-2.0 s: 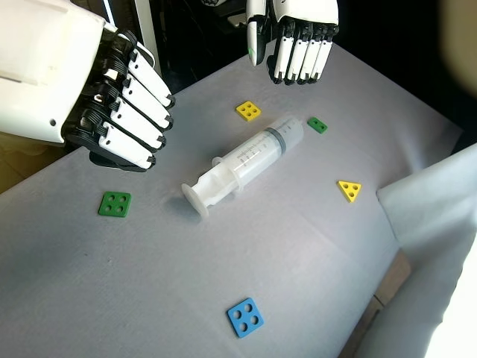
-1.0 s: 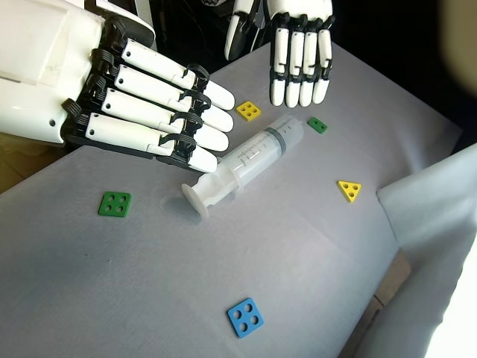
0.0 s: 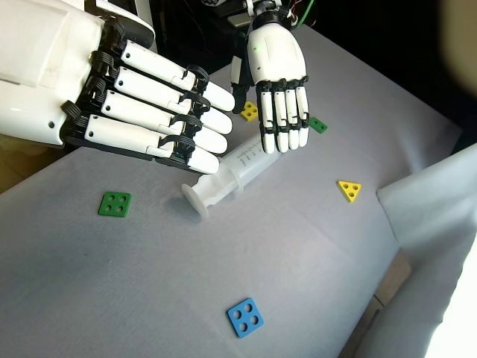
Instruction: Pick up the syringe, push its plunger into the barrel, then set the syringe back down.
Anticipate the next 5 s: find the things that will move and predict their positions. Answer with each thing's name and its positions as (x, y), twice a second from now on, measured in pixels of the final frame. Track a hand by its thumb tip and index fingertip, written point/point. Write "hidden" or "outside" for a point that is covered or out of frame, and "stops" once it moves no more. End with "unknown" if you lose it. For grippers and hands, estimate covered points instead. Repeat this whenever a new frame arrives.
large clear plastic syringe: (245, 163) (245, 163) (245, 163) (245, 163) (242, 159) (237, 155) (235, 154) (241, 152) (242, 147) (243, 144) (243, 142)
left robot hand: (151, 40)/(232, 104) (154, 35)/(233, 108) (157, 53)/(228, 137) (159, 74)/(222, 168) (161, 79)/(221, 177) (160, 84)/(209, 204) (152, 85)/(189, 218) (125, 96)/(172, 234) (139, 114)/(174, 221) (156, 107)/(180, 203) (173, 100)/(190, 188)
right robot hand: (237, 113)/(269, 153) (232, 126)/(261, 170) (227, 138)/(259, 181) (228, 145)/(262, 187) (230, 147)/(258, 185) (229, 144)/(251, 179) (227, 141)/(247, 178) (234, 138)/(257, 178) (236, 130)/(259, 175) (236, 125)/(261, 172) (236, 124)/(261, 171)

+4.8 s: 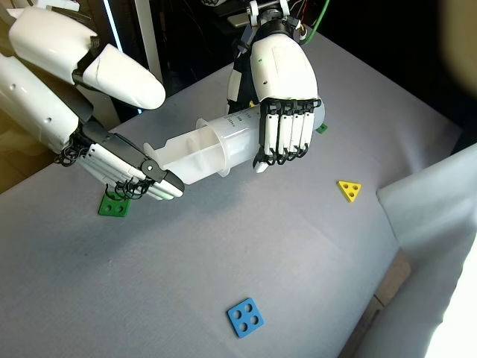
large clear plastic syringe: (241, 142) (247, 142) (255, 141) (262, 139) (277, 134) (291, 130) (270, 128) (252, 130) (248, 137) (242, 145) (239, 147)
left robot hand: (162, 100)/(183, 189) (189, 101)/(200, 185) (216, 109)/(220, 190) (242, 117)/(240, 195) (276, 99)/(271, 180) (308, 79)/(303, 159) (275, 78)/(276, 166) (224, 76)/(243, 171) (171, 67)/(223, 156) (130, 66)/(200, 122) (129, 78)/(197, 140)
right robot hand: (234, 124)/(258, 172) (239, 125)/(266, 171) (246, 125)/(275, 170) (252, 126)/(284, 170) (259, 126)/(292, 169) (267, 124)/(302, 166) (246, 121)/(274, 167) (229, 123)/(250, 170) (228, 130)/(244, 175) (222, 136)/(236, 179) (220, 138)/(235, 180)

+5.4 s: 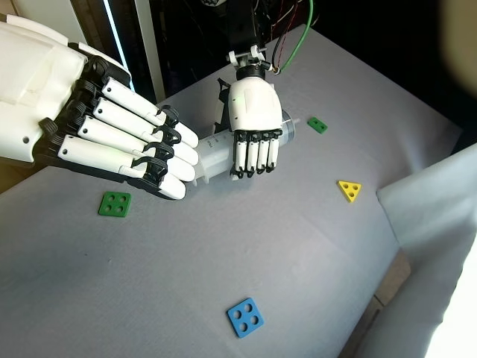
large clear plastic syringe: (238, 148) (236, 169) (230, 160) stops
left robot hand: (130, 81)/(196, 145) (130, 81)/(196, 145) (130, 83)/(196, 147) (132, 81)/(197, 144) (133, 80)/(199, 142) (134, 78)/(200, 139) (119, 71)/(151, 134) (131, 91)/(128, 134) (131, 91)/(129, 134) (134, 91)/(132, 133) (134, 89)/(135, 131)
right robot hand: (219, 139)/(234, 180) (199, 144)/(243, 193) (198, 142)/(248, 193) (222, 119)/(262, 169) (246, 97)/(276, 145) (270, 75)/(289, 121) (224, 22)/(237, 41) (223, 34)/(229, 45) (268, 45)/(283, 52) (295, 46)/(311, 54) (283, 13)/(298, 22)

